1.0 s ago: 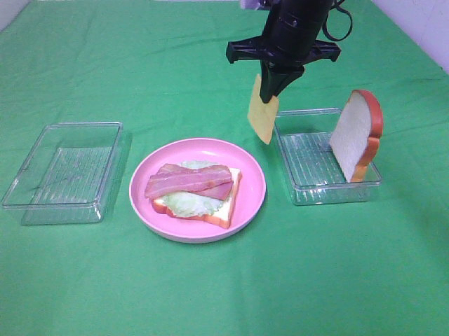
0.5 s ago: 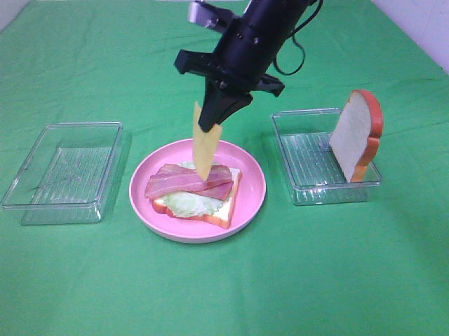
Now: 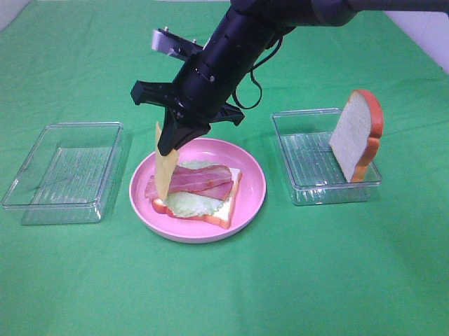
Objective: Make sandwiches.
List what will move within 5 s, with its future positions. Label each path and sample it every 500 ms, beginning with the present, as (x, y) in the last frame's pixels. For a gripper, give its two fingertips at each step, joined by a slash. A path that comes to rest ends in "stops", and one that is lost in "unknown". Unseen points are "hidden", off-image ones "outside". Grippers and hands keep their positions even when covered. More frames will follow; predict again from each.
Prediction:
yellow cheese slice: (166, 162) (185, 176) (191, 180) (191, 180) (191, 180) (191, 180) (191, 180) (191, 180) hidden hidden hidden
white bread slice: (356, 135) (356, 135) (356, 135) (356, 135) (356, 135) (355, 136) (354, 136) (318, 107) (276, 108) (233, 139) (190, 171)
black robot gripper: (163, 154)/(170, 150) (196, 165)/(209, 162) (215, 138)/(257, 133) (293, 99)/(345, 92) (341, 92)/(390, 86) (348, 106)/(383, 99) (355, 119)/(377, 112) (327, 89)/(348, 85) (288, 90)/(311, 91) (245, 123)/(272, 130) (202, 156)/(232, 169)

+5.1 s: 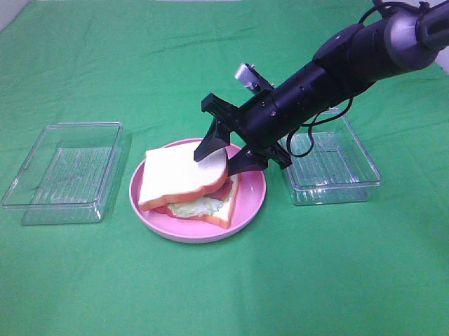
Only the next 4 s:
black robot gripper: (196, 160)/(227, 174) (246, 156)/(288, 162) (330, 141)/(382, 132) outside outside outside outside outside outside

